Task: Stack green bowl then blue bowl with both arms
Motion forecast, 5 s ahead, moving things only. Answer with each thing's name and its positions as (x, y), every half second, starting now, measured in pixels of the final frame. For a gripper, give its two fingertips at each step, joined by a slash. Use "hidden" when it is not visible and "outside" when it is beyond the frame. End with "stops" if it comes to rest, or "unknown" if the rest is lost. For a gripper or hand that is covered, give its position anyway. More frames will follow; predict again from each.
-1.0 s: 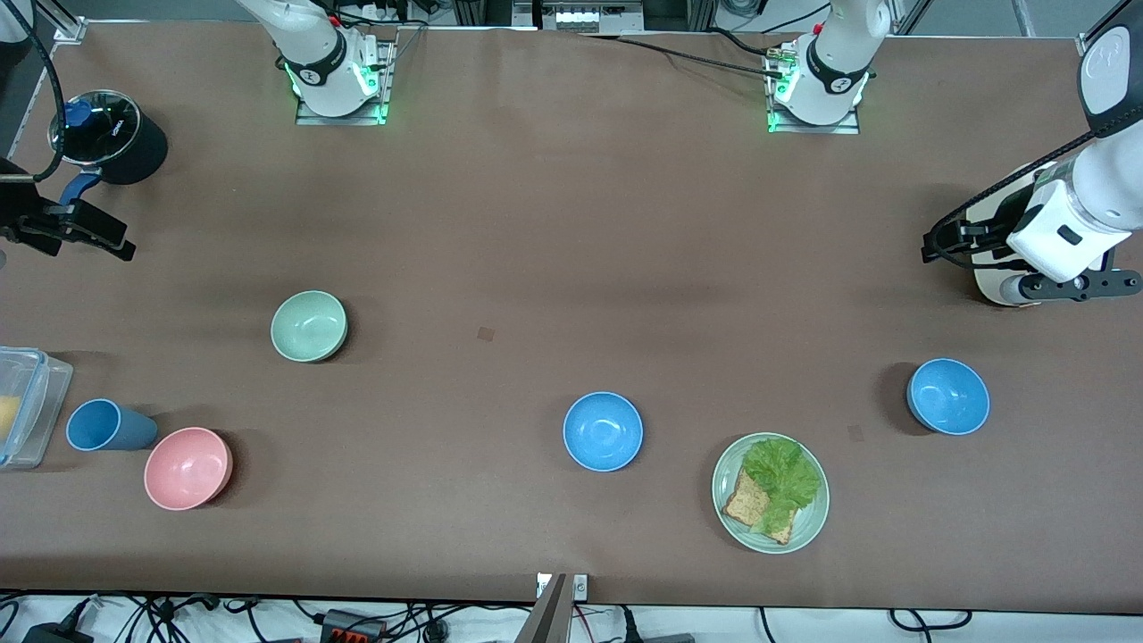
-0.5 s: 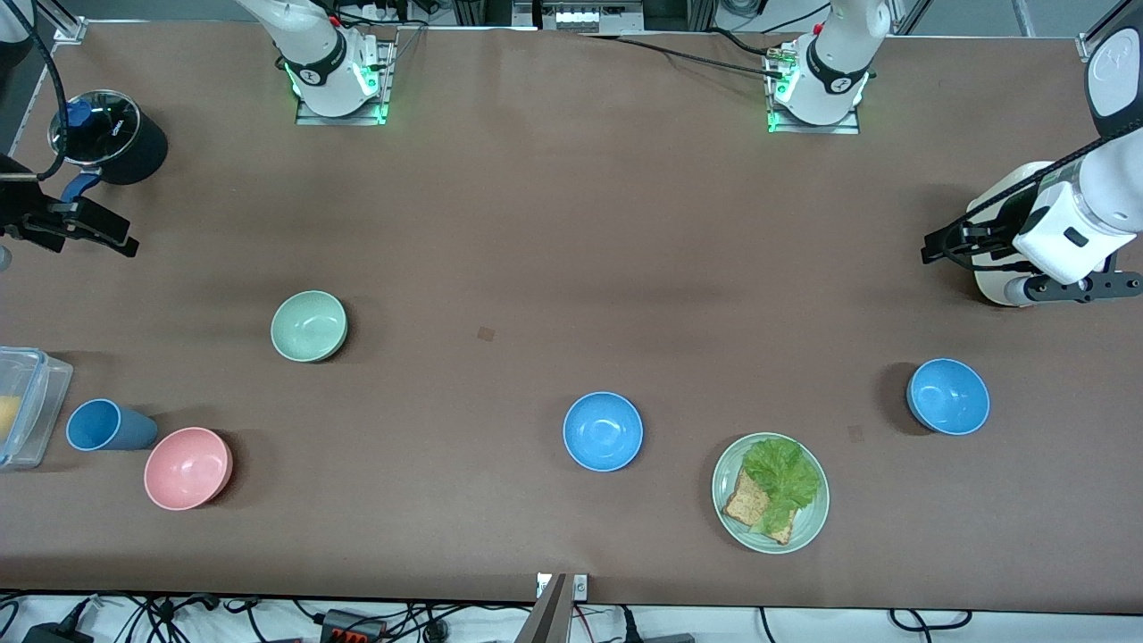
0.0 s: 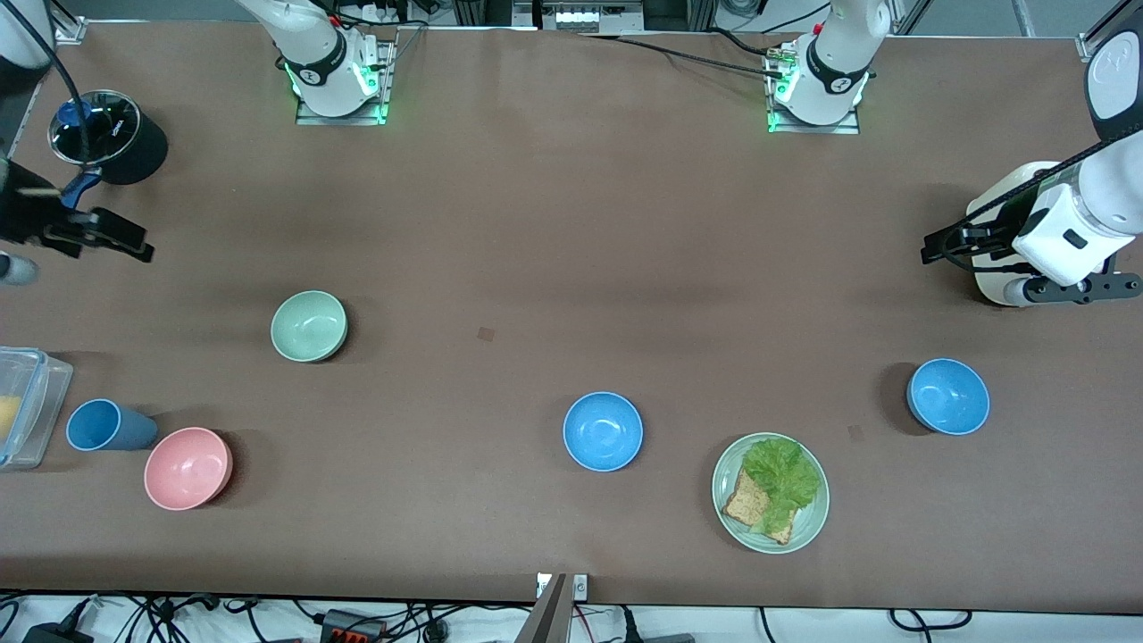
green bowl: (309, 327) (309, 327) (309, 327) (309, 327) (334, 330) (427, 321) (532, 297) (571, 287) stops
blue bowl: (948, 397) (948, 397) (948, 397) (948, 397) (948, 397) (948, 397) (948, 397) (948, 399) (948, 404) (936, 398) (889, 374)
robot's left gripper: (925, 258)/(987, 255) (924, 259)/(986, 256) (947, 286)/(1004, 279) (956, 364)/(1007, 359) (962, 386)/(1011, 390) (958, 403)/(1006, 409) (956, 407)/(1003, 413) (963, 409)/(994, 413) (979, 412)/(984, 413) (974, 411)/(976, 412) (935, 387)/(937, 388)
robot's right gripper: (84, 252)/(149, 256) (178, 298)/(234, 299) (232, 322)/(281, 323) (263, 325)/(293, 326) (282, 329)/(285, 329) (388, 333)/(391, 333) (514, 292)/(517, 292) (539, 284)/(543, 284) (500, 300)/(540, 303) (314, 323)/(372, 332) (176, 323)/(236, 335)

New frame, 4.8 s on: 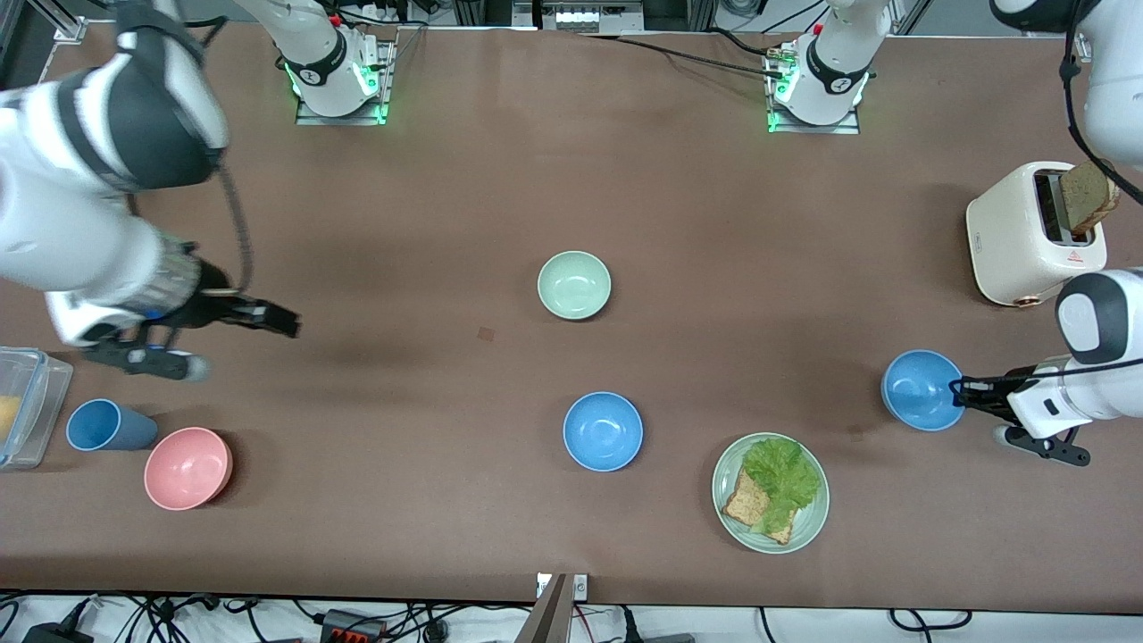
blue bowl: (923, 389) (853, 357) (698, 326) (606, 303) (582, 289) (577, 283) stops
robot's left gripper: (955, 401)/(958, 402) (885, 370)/(888, 371) (722, 321)/(725, 321) (631, 299)/(634, 299) (615, 284)/(617, 284) (612, 277)/(615, 277) (609, 281)/(622, 280) (634, 300)/(650, 297) (706, 329)/(726, 328) (798, 345)/(838, 351) (909, 318)/(975, 326)
robot's right gripper: (234, 318)/(293, 330) (95, 319)/(161, 325) (34, 292)/(106, 295) (51, 271)/(121, 274) (60, 242)/(129, 245) stops

